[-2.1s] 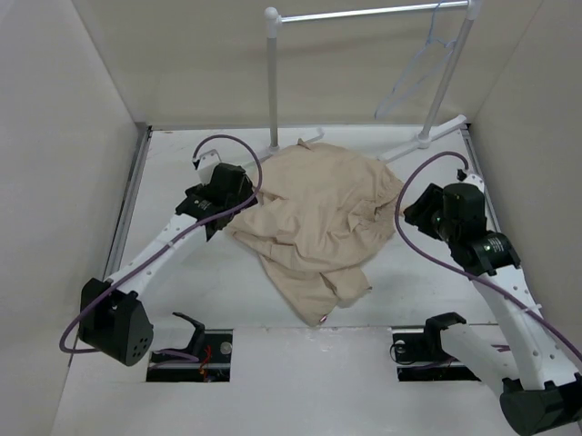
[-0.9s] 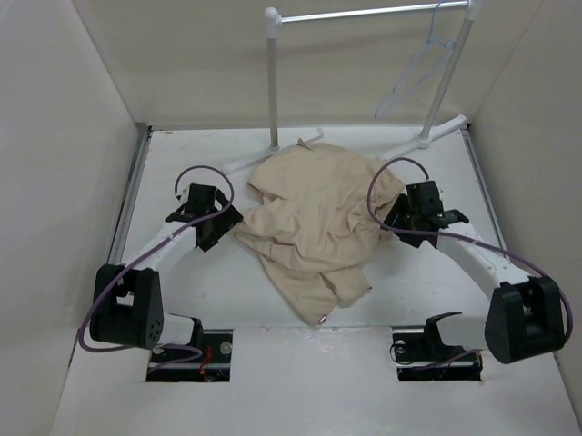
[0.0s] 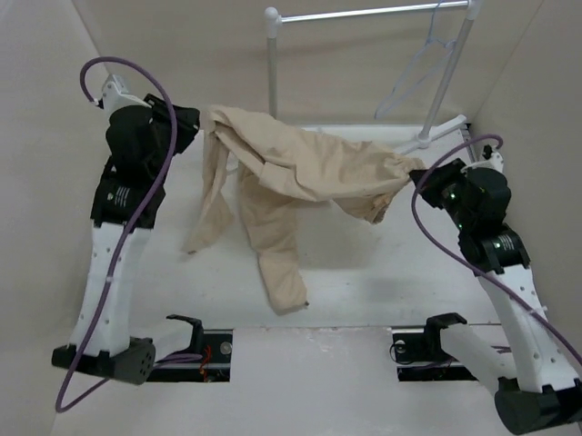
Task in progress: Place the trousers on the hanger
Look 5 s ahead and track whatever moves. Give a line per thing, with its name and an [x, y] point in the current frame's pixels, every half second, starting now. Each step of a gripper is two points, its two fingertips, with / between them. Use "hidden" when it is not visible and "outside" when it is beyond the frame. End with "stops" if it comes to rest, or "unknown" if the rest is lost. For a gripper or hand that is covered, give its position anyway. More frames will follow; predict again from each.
beige trousers: [291, 182] [307, 216] [306, 217] [303, 210] [288, 157] [303, 215] [309, 240] stops
robot's left gripper: [191, 116]/[196, 110] [183, 252]/[206, 235] [183, 220]/[193, 203] [185, 186]/[187, 184] [115, 96]/[116, 93] [164, 261]/[166, 252] [257, 181]/[271, 171] [290, 194]/[294, 193] [253, 152]/[263, 147] [290, 200]/[300, 198] [274, 197]/[293, 194]
robot's right gripper: [413, 172]/[413, 172] [427, 224]/[427, 224] [416, 221]/[416, 221] [414, 219]/[414, 219] [451, 125]/[451, 125] [446, 227]/[446, 227] [443, 225]/[443, 225] [435, 234]/[435, 234] [439, 243]/[439, 243] [433, 244]/[433, 244] [431, 244]/[431, 244]

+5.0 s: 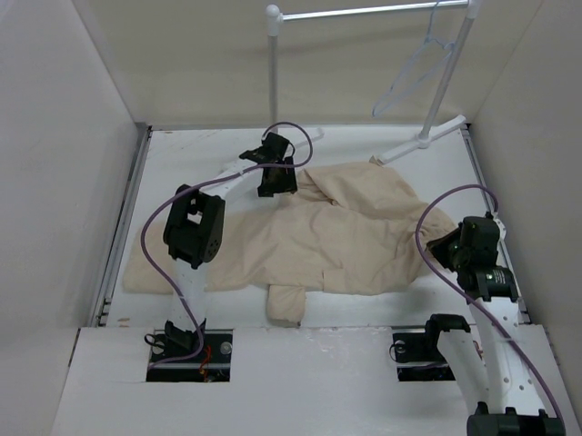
beige trousers: [309, 240] [303, 224] [294, 209] [284, 203] [285, 203] [293, 211] [293, 211] [293, 211] [291, 212] [289, 216] [287, 225]
robot's left gripper: [275, 195]/[293, 193] [282, 196]/[284, 196] [214, 99]/[217, 97] [186, 83]/[189, 83] [195, 132]/[220, 136] [165, 158]/[191, 147] [178, 278]/[193, 258] [174, 274]/[175, 270] [131, 269]/[133, 259] [174, 275]/[176, 263] [129, 266]/[129, 263]
robot's right gripper: [430, 243]/[430, 243] [429, 243]/[429, 243] [431, 244]/[431, 244] [430, 240]/[430, 240] [433, 239]/[433, 239] [431, 242]/[431, 242] [427, 241]/[427, 241] [423, 243]/[423, 243] [434, 247]/[434, 247] [417, 250]/[417, 250] [434, 257]/[434, 257]

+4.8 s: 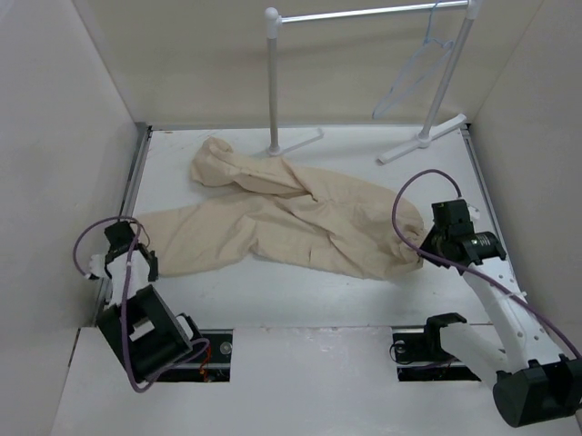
beige trousers: [287, 220] [286, 231] stops
robot's left gripper: [154, 273]/[154, 271] [124, 280]/[130, 260] [188, 170]/[201, 153] [208, 149]/[222, 139] [218, 137]/[220, 136] [140, 186]/[145, 176] [194, 173]/[205, 165] [201, 188]/[213, 184] [197, 181]/[209, 178] [200, 178]/[209, 175] [203, 182]/[210, 180]
robot's right gripper: [423, 254]/[423, 254] [439, 254]/[443, 256] [437, 228]/[437, 228] [393, 228]/[405, 235] [386, 227]/[399, 234] [374, 229]/[392, 238] [380, 235]/[380, 235] [376, 235]/[380, 237] [372, 235]/[382, 240] [374, 236]/[386, 241] [373, 235]/[387, 242]

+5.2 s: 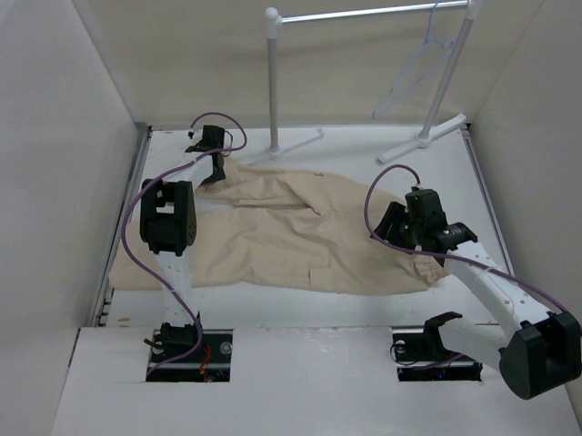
robot's left gripper: [199, 184]/[211, 181] [178, 179]/[180, 178] [128, 188]/[137, 171] [303, 196]/[321, 193] [288, 244]/[304, 244] [258, 256]/[275, 256] [253, 249]/[271, 249] [261, 246]/[279, 246] [256, 237]/[274, 235] [220, 217]/[236, 207] [218, 206]/[230, 193]
robot's right gripper: [372, 235]/[388, 242] [376, 237]/[389, 244] [389, 230]/[401, 238] [437, 201]/[451, 215] [426, 231]/[432, 239] [419, 200]/[419, 201] [424, 218]/[440, 234] [426, 213]/[434, 222] [443, 199]/[443, 199] [466, 164]/[476, 181] [382, 223]/[394, 231]

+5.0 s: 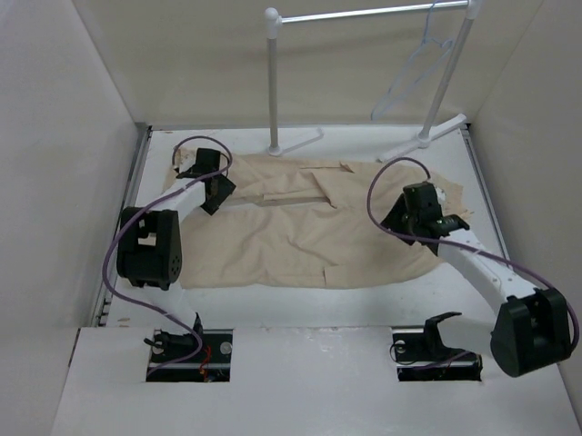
beige trousers: [286, 223] [286, 223] [281, 227] [281, 227] [281, 227] [281, 227] [281, 227] [281, 227] [281, 227] [282, 225] [286, 208]
robot's left gripper: [218, 206]/[230, 193] [212, 205]/[213, 203] [192, 222]/[204, 206] [166, 182]/[169, 177] [154, 187]/[160, 181] [141, 199]/[153, 186] [141, 287]/[146, 266] [151, 302]/[152, 286] [150, 282]/[150, 280] [150, 275]/[151, 273] [134, 242]/[135, 239]
robot's right gripper: [382, 223]/[394, 231] [363, 268]/[366, 269] [362, 272]/[374, 280] [357, 240]/[359, 241] [361, 250]/[365, 252] [369, 242]/[381, 249] [363, 260]/[364, 261] [365, 261]/[376, 266] [424, 256]/[435, 268] [432, 257]/[432, 257] [442, 230]/[442, 230]

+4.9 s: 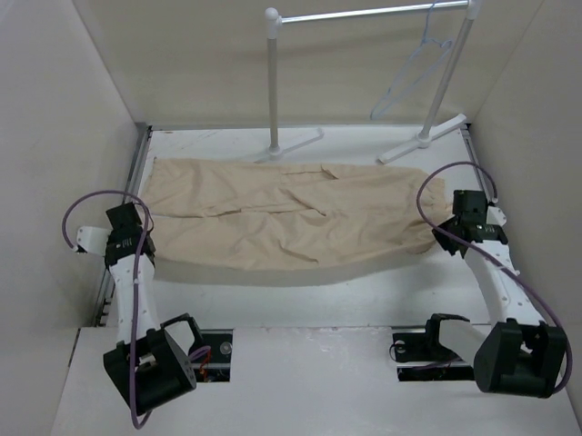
beige trousers: [286, 215] [291, 197] [296, 187] [296, 189] [296, 193] [298, 214] [293, 231] [293, 230] [324, 230] [347, 230] [325, 227]
robot's left gripper: [138, 250]/[138, 248] [133, 178]/[133, 176] [149, 154]/[157, 141] [155, 219]/[168, 195] [163, 210]/[167, 198] [151, 239]/[153, 236] [141, 266]/[152, 243] [181, 231]/[198, 212] [196, 230]/[215, 213] [195, 215]/[218, 194] [155, 227]/[169, 200]
robot's right gripper: [439, 238]/[439, 238] [438, 169]/[438, 169] [419, 140]/[427, 152] [425, 181]/[434, 193] [424, 200]/[425, 201] [444, 228]/[444, 228] [446, 233]/[456, 257] [439, 234]/[445, 249] [485, 191]/[485, 191] [413, 143]/[413, 143] [226, 215]/[245, 214]

